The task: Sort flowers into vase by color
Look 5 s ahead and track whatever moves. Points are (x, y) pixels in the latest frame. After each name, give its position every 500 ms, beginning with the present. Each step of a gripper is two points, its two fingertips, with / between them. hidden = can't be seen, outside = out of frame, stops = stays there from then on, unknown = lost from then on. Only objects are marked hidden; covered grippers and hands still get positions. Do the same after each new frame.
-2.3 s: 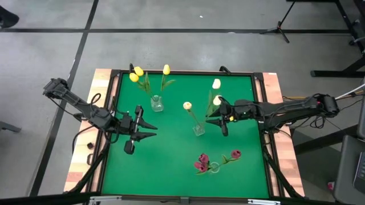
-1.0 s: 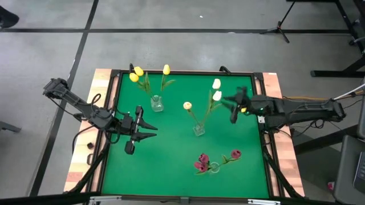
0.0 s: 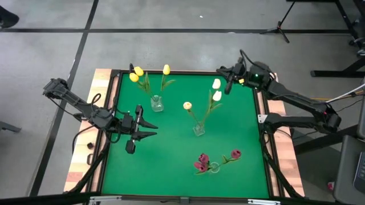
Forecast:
white tulip: (211, 100) (210, 101) (209, 102) (209, 102) (209, 102) (210, 103) (211, 105) (212, 106) (212, 106) (217, 109) (217, 109)
white tulip: (212, 108) (211, 108) (211, 108) (210, 108) (210, 108) (211, 109) (212, 111) (214, 113) (216, 114) stops
robot's left gripper: (157, 129)/(157, 133) (158, 129)/(157, 133) (158, 129)/(157, 133) (158, 129)/(157, 133) (158, 129)/(157, 133) (158, 129)/(157, 134) (158, 129)/(157, 134) (158, 129)/(157, 133) (157, 118)/(158, 122) (136, 108)/(135, 113) (127, 104)/(126, 108)
robot's right gripper: (217, 70)/(217, 70) (214, 80)/(214, 80) (213, 89)/(213, 89) (214, 81)/(214, 81) (215, 75)/(215, 75) (209, 80)/(209, 80) (214, 83)/(214, 83) (211, 90)/(211, 90) (212, 83)/(212, 83) (247, 82)/(247, 82) (272, 101)/(271, 100)

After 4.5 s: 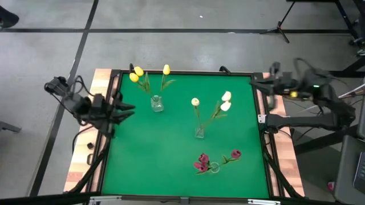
robot's left gripper: (136, 108)/(135, 113) (127, 104)/(126, 108) (120, 115)/(117, 119) (112, 131)/(107, 135) (111, 135)/(107, 138) (112, 141)/(108, 144) (116, 144)/(112, 146) (127, 137)/(124, 140) (125, 144)/(122, 147) (126, 144)/(122, 147) (131, 138)/(128, 141)
robot's right gripper: (247, 82)/(247, 82) (272, 101)/(271, 100) (267, 108)/(267, 108) (260, 117)/(259, 116) (251, 121)/(251, 120) (245, 131)/(244, 130) (240, 129)/(239, 128) (237, 130)/(237, 129) (236, 130)/(236, 130) (233, 128)/(233, 128) (232, 127)/(232, 126)

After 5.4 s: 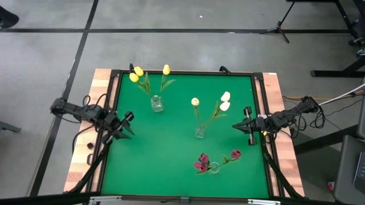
robot's left gripper: (133, 135)/(130, 139) (136, 129)/(134, 132) (138, 121)/(137, 125) stops

